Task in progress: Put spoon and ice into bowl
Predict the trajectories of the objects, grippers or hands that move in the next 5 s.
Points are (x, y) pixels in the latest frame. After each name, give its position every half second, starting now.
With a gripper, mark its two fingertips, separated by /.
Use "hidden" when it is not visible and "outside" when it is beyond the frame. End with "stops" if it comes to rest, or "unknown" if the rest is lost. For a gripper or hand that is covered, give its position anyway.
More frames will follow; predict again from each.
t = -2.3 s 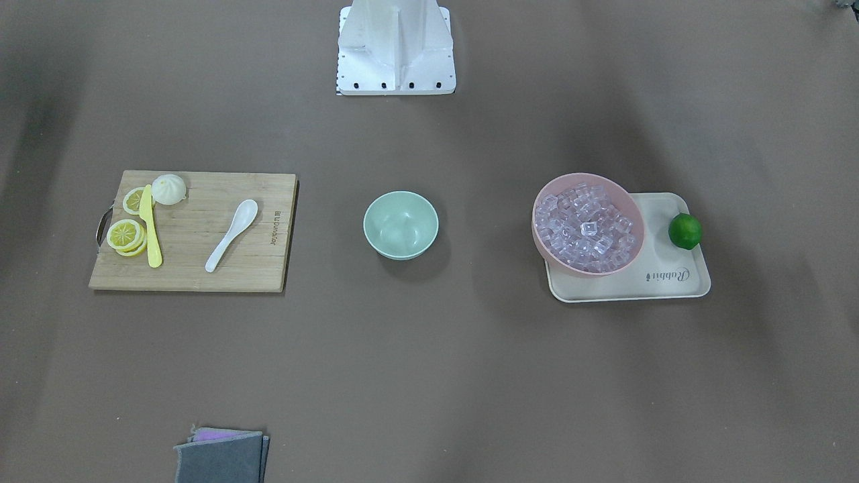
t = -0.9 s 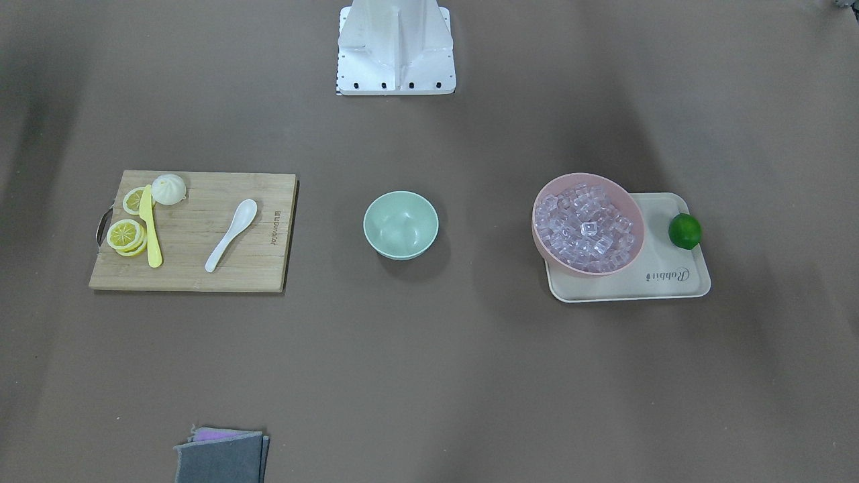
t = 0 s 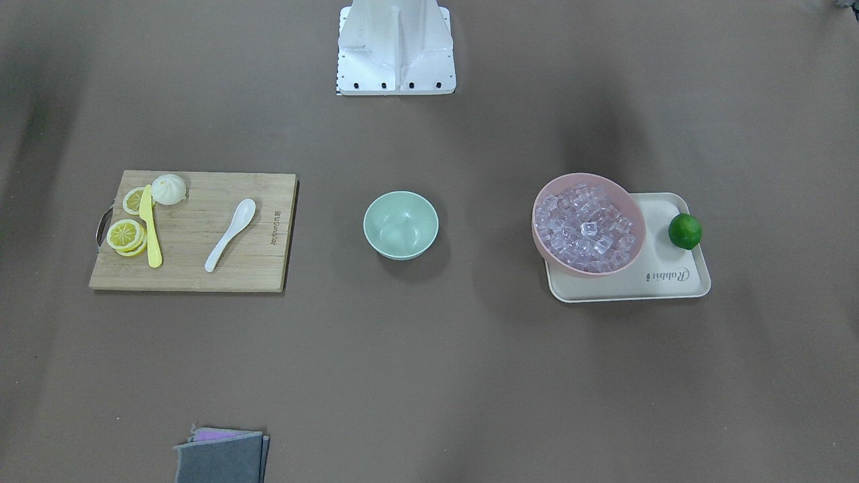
white spoon: (234, 233) (234, 233) (234, 233) (234, 233) (234, 233) (234, 233) (234, 233) (234, 233) (251, 233) (271, 232) (291, 231)
robot's left gripper: outside outside outside/(843, 155) (843, 171)/(801, 168) (746, 203)/(702, 206) (674, 221)/(628, 225) (660, 222)/(613, 228) (657, 222)/(611, 228) (655, 222)/(609, 229) (650, 223)/(603, 230) (638, 226)/(593, 234)
robot's right gripper: outside outside outside (29, 180)/outside (151, 187)/(107, 191) (229, 204)/(196, 202) (239, 230)/(215, 227) (239, 248)/(218, 244) (234, 249)/(221, 247) (240, 246)/(233, 245) (291, 249)/(284, 247)

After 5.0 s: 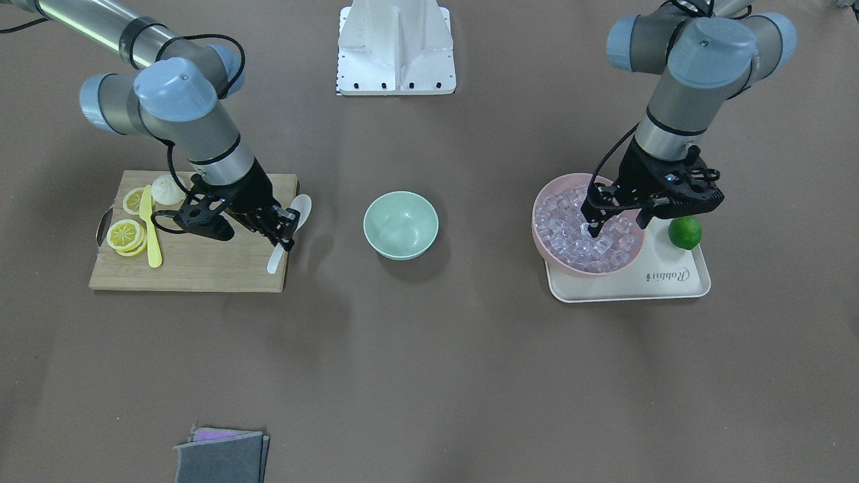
white spoon: (291, 231) (325, 233) (358, 235) (387, 238) (392, 238) stops
robot's left gripper: (638, 226)/(593, 234) (625, 228)/(584, 235) (618, 230)/(579, 236) (607, 228)/(569, 234) (602, 233)/(568, 238) (596, 237)/(570, 240) (592, 238)/(574, 241) (582, 238)/(582, 238) (588, 235)/(585, 235) (624, 243)/(588, 243) (624, 247)/(585, 242)
robot's right gripper: (291, 249)/(284, 247) (352, 255)/(345, 253) (382, 254)/(375, 251) (386, 255)/(375, 251) (376, 262)/(340, 250) (330, 255)/(289, 242) (308, 250)/(268, 238) (294, 244)/(254, 232) (266, 232)/(226, 221) (256, 232)/(215, 221) (209, 230)/(162, 225)

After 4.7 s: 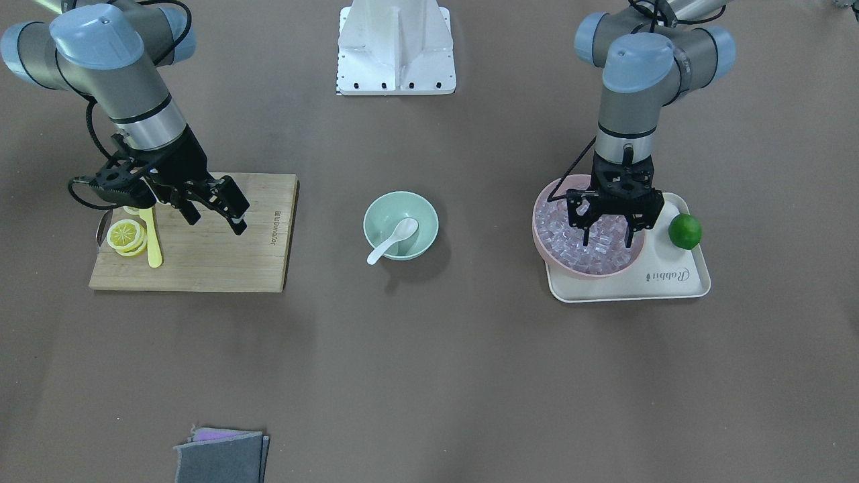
clear ice cube: (584, 244) (584, 244) (584, 244) (584, 244) (582, 246) (576, 243) (564, 233) (457, 211) (414, 217) (405, 221) (405, 221)
robot's left gripper: (626, 245)/(587, 243) (618, 247)/(580, 241) (600, 245)/(567, 239) (598, 248)/(566, 241) (594, 249)/(570, 243) (591, 246)/(578, 243) (570, 235)/(556, 232) (461, 212)/(448, 209) (422, 200)/(403, 196) (492, 213)/(439, 207) (664, 227)/(602, 217)
robot's right gripper: (242, 232)/(199, 223) (193, 229)/(144, 226) (185, 228)/(136, 226) (182, 228)/(133, 225) (180, 227)/(130, 224) (174, 219)/(125, 216) (155, 215)/(105, 214) (126, 212)/(74, 213) (106, 210)/(53, 211) (102, 209)/(49, 211) (76, 199)/(21, 205)

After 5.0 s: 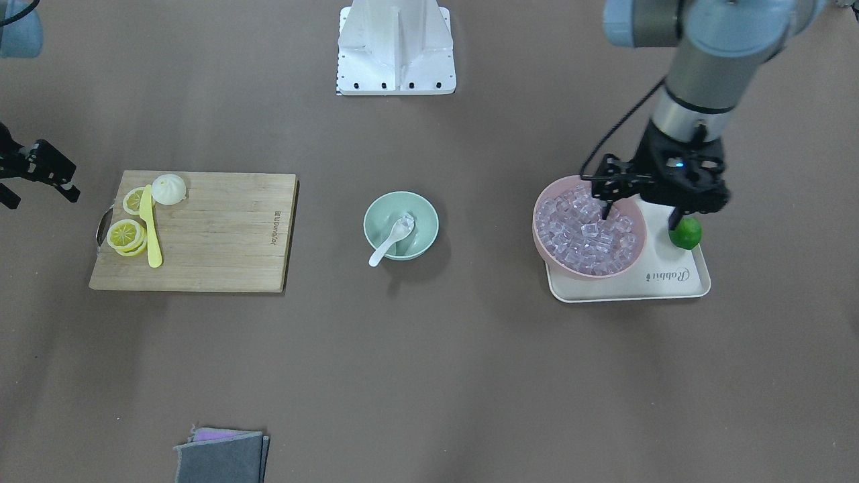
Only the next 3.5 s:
robot's left gripper: (664, 227)/(602, 217) (838, 204)/(777, 193) outside/(825, 164) outside/(830, 154) outside/(834, 140) outside/(848, 140) outside/(856, 140) outside
robot's right gripper: (76, 199)/(21, 205) (8, 194)/outside outside outside outside outside outside outside

